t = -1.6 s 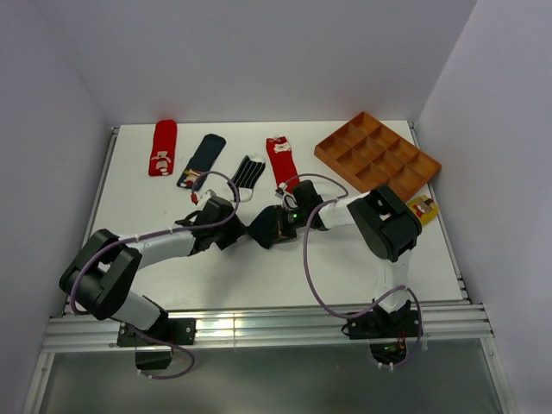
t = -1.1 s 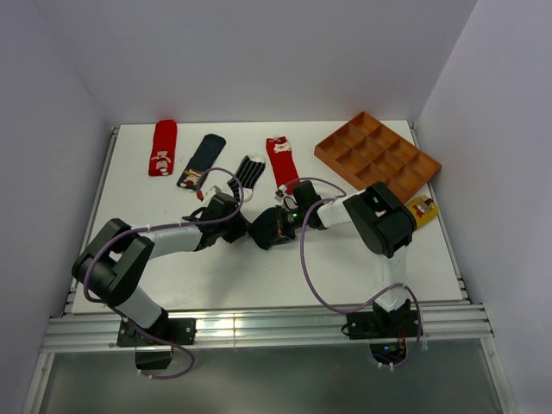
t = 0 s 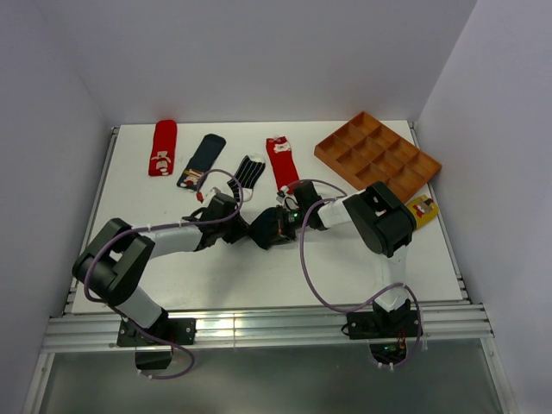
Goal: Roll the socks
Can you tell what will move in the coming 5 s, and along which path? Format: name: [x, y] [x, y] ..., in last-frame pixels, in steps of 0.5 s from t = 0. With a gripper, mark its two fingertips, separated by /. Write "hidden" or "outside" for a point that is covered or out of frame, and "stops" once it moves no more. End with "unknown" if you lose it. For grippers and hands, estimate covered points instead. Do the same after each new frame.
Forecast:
robot's left gripper: [245, 233]/[251, 228] [250, 230]/[250, 229] [249, 230]/[250, 230] [249, 231]/[250, 230] [250, 231]/[250, 230] [250, 231]/[250, 230] [250, 230]/[251, 230] [250, 230]/[251, 230] [243, 231]/[251, 227] [229, 239]/[243, 229] [233, 243]/[246, 232]

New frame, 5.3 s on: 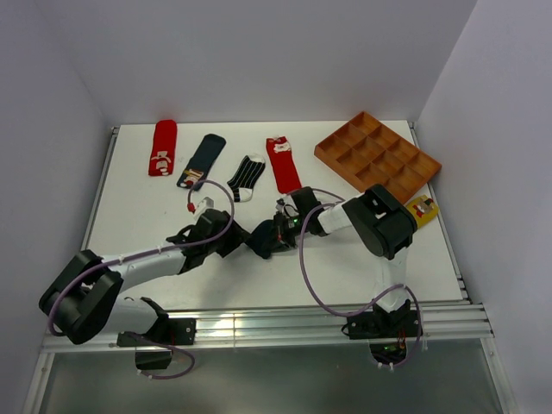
dark navy sock: [262, 238] [264, 238] [267, 238] [268, 237] [267, 237] [268, 237] [269, 236] [270, 234] [271, 232] [273, 229] [278, 228]
robot's left gripper: [239, 243]/[249, 235] [249, 243]/[255, 238] [255, 240]/[255, 240] [256, 238]/[256, 238] [255, 238]/[255, 238] [256, 238]/[256, 238] [257, 235]/[257, 235] [257, 234]/[257, 234] [255, 234]/[256, 233] [242, 238]/[256, 226] [250, 234]/[262, 223]
robot's right gripper: [260, 252]/[260, 252] [261, 251]/[261, 251] [265, 243]/[268, 244] [259, 243]/[264, 240] [259, 248]/[265, 244] [261, 251]/[268, 246] [260, 243]/[269, 237] [261, 249]/[268, 243] [265, 244]/[265, 244] [271, 237]/[271, 237] [274, 238]/[274, 238]

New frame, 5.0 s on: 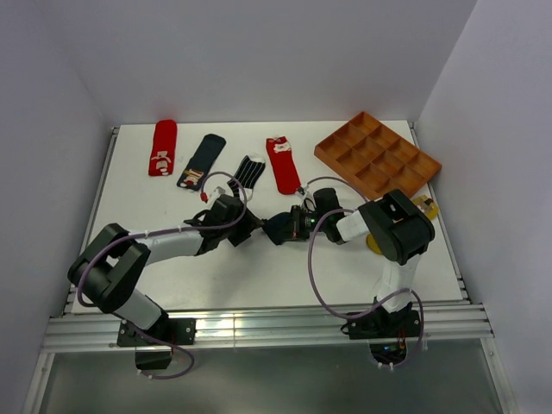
robot's left gripper: [250, 234]/[262, 223] [256, 232]/[267, 223] [265, 226]/[265, 226] [258, 225]/[258, 225] [256, 226]/[256, 226] [256, 226]/[256, 226] [252, 224]/[253, 224] [239, 227]/[254, 216] [244, 232]/[257, 222] [250, 234]/[258, 228] [261, 230]/[261, 230]
robot's right gripper: [274, 238]/[274, 238] [275, 238]/[275, 238] [275, 237]/[275, 237] [275, 229]/[281, 228] [266, 233]/[272, 230] [266, 236]/[274, 232] [266, 230]/[266, 230] [265, 234]/[265, 234] [267, 239]/[267, 239] [268, 238]/[268, 238] [272, 237]/[274, 238]

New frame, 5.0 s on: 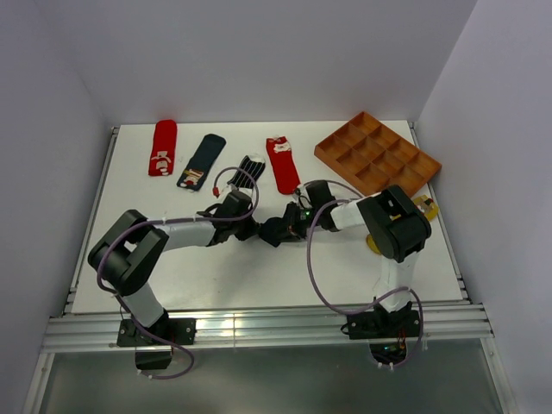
robot's left gripper: [261, 230]/[261, 230] [260, 230]/[260, 230] [259, 231]/[259, 231] [259, 231]/[259, 231] [258, 231]/[258, 231] [255, 229]/[255, 229] [250, 228]/[256, 225] [239, 227]/[255, 218] [247, 232]/[260, 225] [257, 230]/[259, 229] [257, 229]/[260, 228]

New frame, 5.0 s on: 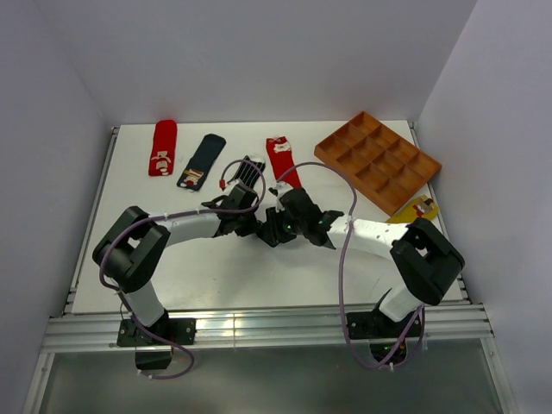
robot's left gripper: [258, 229]/[260, 228] [257, 230]/[259, 229] [256, 229]/[258, 228] [248, 231]/[262, 224] [250, 230]/[265, 223] [259, 230]/[266, 226] [263, 228]/[266, 227] [261, 229]/[263, 228] [260, 229]/[263, 228] [255, 228]/[260, 226] [246, 228]/[261, 221]
robot's right gripper: [265, 236]/[271, 234] [265, 239]/[272, 234] [264, 239]/[264, 239] [272, 234]/[272, 234] [272, 235]/[272, 235] [274, 235]/[274, 235] [278, 231]/[284, 232] [271, 236]/[277, 233] [268, 239]/[275, 235] stops

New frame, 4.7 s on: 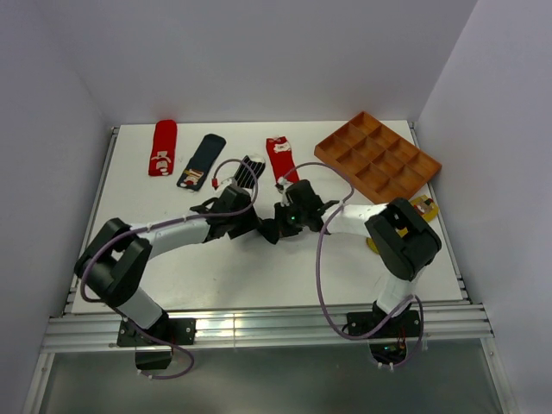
robot's left gripper: [246, 230]/[261, 224] [249, 228]/[263, 220] [260, 227]/[262, 226] [261, 226]/[261, 226] [261, 228]/[262, 227] [260, 226]/[260, 226] [249, 226]/[265, 218] [251, 228]/[266, 220] [259, 228]/[264, 225] stops
robot's right gripper: [271, 235]/[271, 235] [271, 238]/[271, 238] [271, 238]/[271, 238] [272, 230]/[278, 229] [268, 238]/[274, 235] [270, 236]/[270, 236] [272, 234]/[272, 234] [271, 237]/[271, 237] [272, 237]/[272, 237] [273, 227]/[279, 227] [267, 235]/[275, 230]

